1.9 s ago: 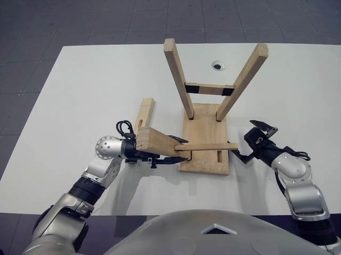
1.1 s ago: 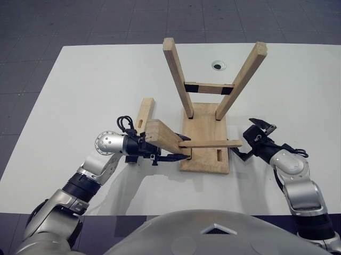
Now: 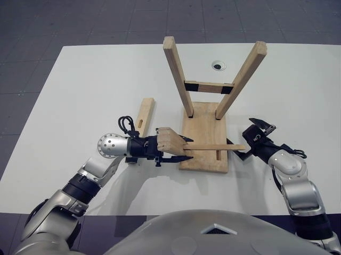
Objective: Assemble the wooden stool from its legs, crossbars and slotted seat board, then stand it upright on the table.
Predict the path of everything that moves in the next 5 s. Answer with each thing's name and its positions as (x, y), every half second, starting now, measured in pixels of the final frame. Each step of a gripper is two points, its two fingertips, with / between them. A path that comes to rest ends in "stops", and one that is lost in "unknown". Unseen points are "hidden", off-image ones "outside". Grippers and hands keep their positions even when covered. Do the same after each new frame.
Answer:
wooden stool frame with slotted seat: (205, 114) (197, 117) (190, 120) (184, 119) (183, 113) (183, 113) (183, 113) (184, 113) (187, 113) stops
wooden leg with crossbar: (179, 146) (179, 153) (180, 160) (178, 161) (172, 150) (172, 149) (171, 149) (166, 148) stops
left gripper: (194, 140)/(193, 157) (192, 146)/(191, 167) (191, 152)/(189, 176) (187, 153)/(185, 180) (172, 141)/(175, 171) (156, 135)/(162, 169) (161, 136)/(164, 167) (166, 136)/(166, 165) (144, 124)/(155, 149) (107, 112)/(136, 129) (114, 129)/(143, 141)
right gripper: (226, 138)/(249, 119) (221, 138)/(243, 117) (215, 137)/(236, 116) (214, 137)/(236, 116) (225, 140)/(248, 119) (228, 146)/(251, 125) (222, 150)/(243, 128) (216, 153)/(237, 131) (224, 148)/(248, 125) (241, 134)/(273, 115) (240, 134)/(274, 116)

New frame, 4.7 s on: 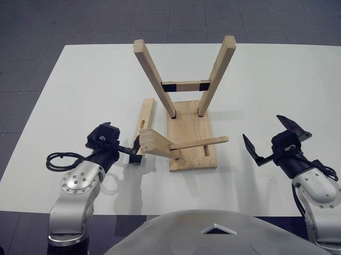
slotted wooden leg: (142, 130) (142, 130) (142, 130) (141, 130) (130, 113) (118, 59) (156, 27) (206, 39) (227, 46) (242, 52) (269, 69)
left gripper: (110, 123)/(141, 135) (115, 132)/(145, 144) (120, 140)/(148, 151) (127, 142)/(143, 148) (118, 127)/(133, 129) (107, 73)/(127, 83) (134, 42)/(155, 66) (169, 61)/(184, 93) (179, 77)/(191, 108) (175, 60)/(188, 91) (138, 42)/(153, 72)
right gripper: (243, 133)/(277, 115) (239, 135)/(272, 116) (235, 135)/(268, 117) (234, 134)/(268, 115) (257, 110)/(299, 92) (246, 87)/(280, 57) (196, 89)/(216, 39) (167, 88)/(179, 39) (166, 86)/(169, 48) (186, 88)/(185, 63) (231, 86)/(231, 66)

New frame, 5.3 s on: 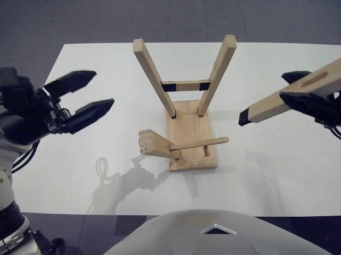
wooden leg with crossbar: (164, 146) (164, 146) (164, 146) (161, 144) (159, 143) (158, 142) (158, 142) (160, 143) (158, 142) (153, 139) (151, 132)
slotted wooden leg: (301, 90) (282, 120) (264, 121) (251, 128) (247, 132) (245, 135) (243, 136) (240, 136) (235, 136) (229, 135) (226, 132)
left gripper: (96, 73)/(114, 100) (142, 115)/(152, 136) (151, 118)/(165, 134) (154, 120)/(167, 136) (155, 121)/(168, 137) (156, 121)/(169, 137) (157, 121)/(170, 138) (158, 122)/(170, 138) (150, 113)/(165, 129) (111, 64)/(136, 82) (109, 18)/(145, 24)
right gripper: (279, 94)/(281, 76) (245, 140)/(246, 126) (229, 142)/(229, 126) (217, 144)/(218, 127) (213, 146)/(214, 129) (212, 150)/(212, 133) (210, 151)/(210, 134) (209, 153)/(209, 136) (206, 153)/(206, 136) (201, 150)/(201, 134) (198, 147)/(199, 130)

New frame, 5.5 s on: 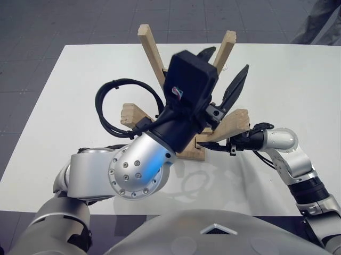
wooden stool frame with slotted seat: (186, 106) (186, 106) (186, 106) (186, 106) (186, 106) (186, 105) (189, 104) (194, 106) (202, 110) (206, 115) (206, 115)
wooden leg with crossbar: (151, 125) (151, 125) (151, 124) (150, 125) (150, 125) (149, 124) (153, 123) (159, 126) (168, 133) (169, 135) (169, 135)
slotted wooden leg: (223, 129) (223, 129) (223, 129) (224, 130) (224, 130) (222, 128) (226, 127) (232, 130) (246, 132) (247, 148) (247, 148)
left gripper: (216, 47)/(248, 65) (202, 86)/(214, 91) (209, 85)/(218, 88) (197, 106)/(203, 107) (200, 113)/(206, 115) (183, 36)/(192, 37) outside (102, 86)/(108, 88) (143, 120)/(149, 124) (153, 129)/(158, 132) (149, 132)/(155, 134)
right gripper: (197, 142)/(199, 126) (197, 143)/(199, 126) (197, 143)/(199, 126) (197, 143)/(199, 127) (197, 143)/(199, 127) (196, 142)/(198, 126) (200, 141)/(202, 126) (207, 145)/(207, 128) (218, 149)/(217, 133) (226, 174)/(230, 143) (248, 132)/(275, 114)

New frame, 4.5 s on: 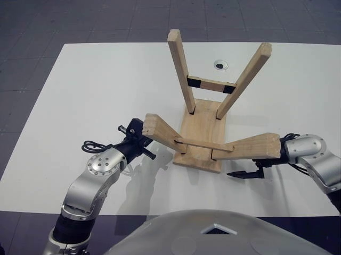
wooden leg with crossbar: (169, 135) (169, 135) (169, 135) (169, 135) (166, 138) (160, 143) (172, 136) (184, 137) (187, 138) (187, 138) (190, 139)
slotted wooden leg: (247, 148) (247, 148) (246, 147) (246, 147) (238, 145) (223, 142) (250, 135) (260, 134) (261, 133) (262, 133) (264, 134)
left gripper: (153, 129)/(158, 132) (149, 132)/(155, 134) (161, 148)/(166, 150) (150, 122)/(156, 124) (150, 124)/(157, 126) (159, 144)/(165, 146) (168, 141)/(173, 146) (174, 137)/(179, 143) (175, 137)/(179, 142) (175, 138)/(179, 142) (177, 139)/(181, 142)
right gripper: (226, 174)/(230, 143) (248, 132)/(275, 114) (247, 145)/(279, 135) (262, 142)/(302, 136) (257, 139)/(301, 133) (238, 137)/(285, 128) (245, 138)/(289, 128) (275, 117)/(324, 110) (265, 99)/(310, 92) (221, 93)/(258, 80) (231, 72)/(268, 61)

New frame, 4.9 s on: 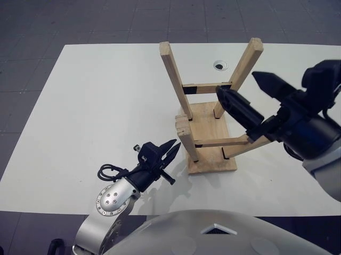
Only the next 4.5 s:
wooden stool frame with slotted seat: (212, 116) (212, 116) (209, 117) (209, 117) (208, 116) (209, 116) (213, 116) (213, 115) (215, 109) (217, 104)
wooden leg with crossbar: (190, 139) (190, 139) (185, 139) (183, 139) (181, 137) (183, 138) (192, 140) (195, 139) (208, 133) (221, 128)
slotted wooden leg: (264, 134) (265, 134) (261, 138) (259, 138) (257, 138) (259, 137) (266, 134) (267, 131) (271, 118) (276, 106)
left gripper: (177, 139)/(181, 142) (177, 139)/(181, 142) (176, 140)/(180, 145) (176, 140)/(180, 146) (175, 139)/(179, 145) (171, 136)/(175, 140) (172, 132)/(176, 135) (172, 120)/(176, 124) (190, 130)/(193, 134) (207, 140)/(210, 145)
right gripper: (217, 87)/(252, 72) (289, 14)/(330, 18) (288, 31)/(329, 31) (260, 67)/(296, 61) (278, 50)/(321, 42) (285, 105)/(330, 89) (255, 156)/(291, 128) (240, 185)/(254, 156) (244, 168)/(262, 142) (248, 151)/(270, 128)

